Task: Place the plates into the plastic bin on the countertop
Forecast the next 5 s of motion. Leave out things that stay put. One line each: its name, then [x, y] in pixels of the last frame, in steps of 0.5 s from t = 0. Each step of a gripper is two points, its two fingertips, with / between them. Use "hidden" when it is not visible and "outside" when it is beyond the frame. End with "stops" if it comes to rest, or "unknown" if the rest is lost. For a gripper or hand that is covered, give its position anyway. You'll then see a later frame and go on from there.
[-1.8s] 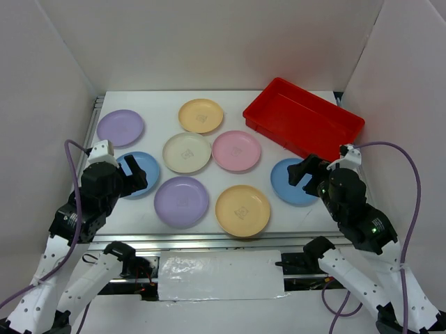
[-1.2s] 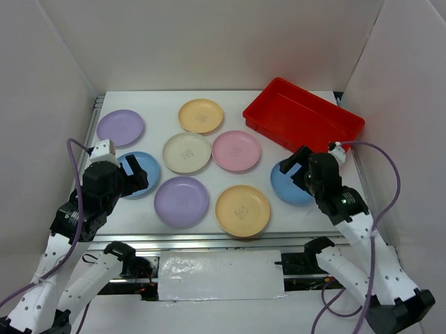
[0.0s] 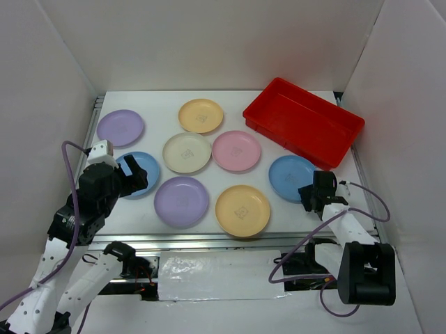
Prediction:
blue plate: [293, 178] [288, 175] [297, 141] [305, 111] [301, 123] [301, 125] [301, 125] [301, 125] [301, 125] hidden hidden
orange plate: [242, 211] [242, 211] [242, 211] [242, 211] [242, 211] [242, 211] [238, 210] [264, 164] [293, 119] [301, 121] [301, 123]
robot's right gripper: [301, 192]/[303, 200] [299, 196]/[299, 196] [305, 140]/[305, 140] [317, 131]/[317, 131] [312, 117]/[321, 131] [256, 184]/[277, 190] [262, 210]/[265, 211] [269, 186]/[269, 186] [315, 133]/[315, 133] [316, 125]/[322, 135] [257, 130]/[275, 141]

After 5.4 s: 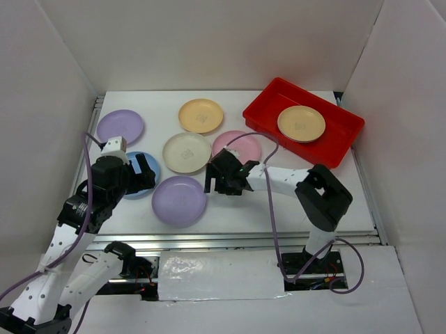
purple plate: [179, 200] [200, 180] [240, 142] [280, 112] [303, 114] [302, 122] stops
pink plate: [236, 150] [236, 150] [236, 150] [236, 150] [236, 150] [236, 150] [237, 150] [238, 150] [277, 121] [300, 112] [302, 121]
robot's right gripper: [206, 190]/[227, 192] [203, 196]/[212, 196] [215, 198]/[215, 198] [300, 121]/[300, 121] [316, 124]/[322, 133] [279, 113]/[293, 125] [250, 158]/[262, 165] [257, 158]/[257, 158] [290, 133]/[290, 133] [317, 123]/[325, 132] [238, 122]/[256, 130]

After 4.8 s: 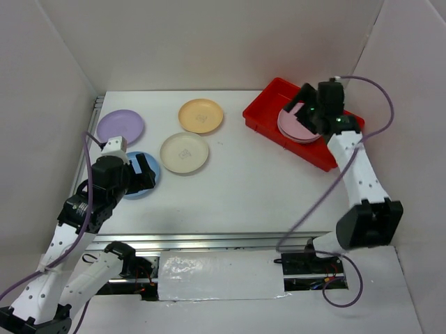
cream plate: [184, 152] [184, 152] [184, 152] [187, 155] [193, 162] [274, 105] [297, 115] [302, 120] stops
orange plate: [201, 115] [201, 115] [201, 115] [201, 115] [201, 115] [201, 115] [201, 115] [201, 115] [201, 115] [201, 115] [198, 125]
robot's left gripper: [128, 177]/[154, 173] [126, 177]/[151, 172] [126, 177]/[152, 172] [126, 177]/[152, 172] [126, 177]/[152, 172] [126, 177]/[151, 172] [128, 177]/[153, 172] [153, 175]/[175, 168] [170, 153]/[186, 141] [175, 131]/[184, 122] [178, 126]/[178, 126]
robot's right gripper: [284, 108]/[301, 122] [203, 159]/[221, 163] [202, 152]/[216, 155] [206, 161]/[211, 162] [217, 165]/[217, 165] [292, 120]/[292, 120] [311, 111]/[321, 124] [285, 120]/[298, 133] [243, 176]/[254, 182] [240, 188]/[250, 191] [240, 189]/[251, 193]

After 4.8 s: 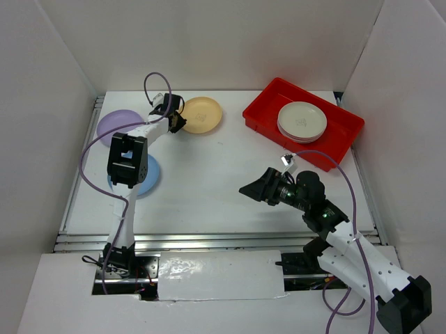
orange plate: [200, 115] [196, 137] [206, 167] [229, 168] [275, 127] [306, 107] [302, 119] stops
blue plate: [134, 174] [134, 174] [134, 174] [134, 174] [134, 174] [134, 174] [134, 174] [134, 173] [147, 172] [184, 168] [204, 168]
robot's left gripper: [178, 128]/[181, 125] [172, 144]/[172, 144] [187, 176]/[187, 176] [170, 184]/[193, 180] [132, 180]/[159, 173] [125, 185]/[152, 181] [136, 193]/[155, 177] [124, 205]/[130, 182] [129, 187]/[129, 187] [160, 181]/[160, 181] [172, 178]/[175, 177]
robot's right gripper: [240, 189]/[250, 192] [238, 185]/[251, 189] [237, 173]/[249, 176] [238, 184]/[238, 184] [308, 131]/[308, 131] [320, 112]/[328, 124] [287, 117]/[302, 131] [239, 172]/[252, 177] [246, 170]/[259, 171] [219, 148]/[240, 150] [225, 166]/[225, 166]

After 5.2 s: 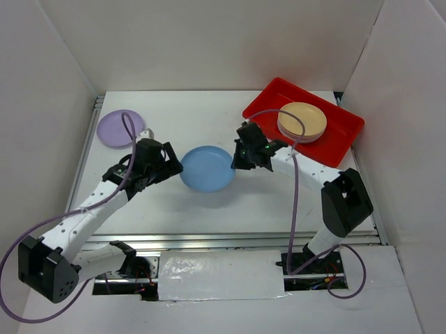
blue plate: [207, 169] [289, 106] [303, 115] stops
purple plate: [121, 128] [121, 128] [121, 128] [121, 128] [121, 128] [124, 126] [168, 151] [217, 167] [234, 150] [286, 106] [298, 112]
robot's left gripper: [159, 175]/[180, 166] [138, 169]/[161, 160] [139, 171]/[162, 163] [129, 169]/[140, 150] [116, 159]/[120, 139] [116, 145]/[116, 145] [167, 169]/[167, 169] [194, 176]/[194, 176] [170, 175]/[192, 164] [134, 183]/[160, 177] [123, 191]/[149, 186]
robot's right gripper: [234, 166]/[234, 166] [311, 120]/[311, 120] [311, 111]/[324, 129] [265, 149]/[280, 159] [238, 183]/[250, 187] [240, 182]/[252, 184] [231, 147]/[251, 151] [239, 173]/[253, 174] [251, 163]/[251, 163] [306, 119]/[306, 119] [315, 106]/[324, 120]

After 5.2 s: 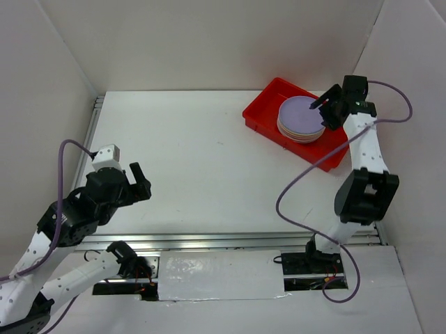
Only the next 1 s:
robot's left gripper: [123, 188]/[149, 183] [105, 148]/[135, 138] [90, 180]/[117, 171]
robot's right gripper: [311, 107]/[322, 122] [307, 143]/[331, 150] [324, 191]/[348, 194]

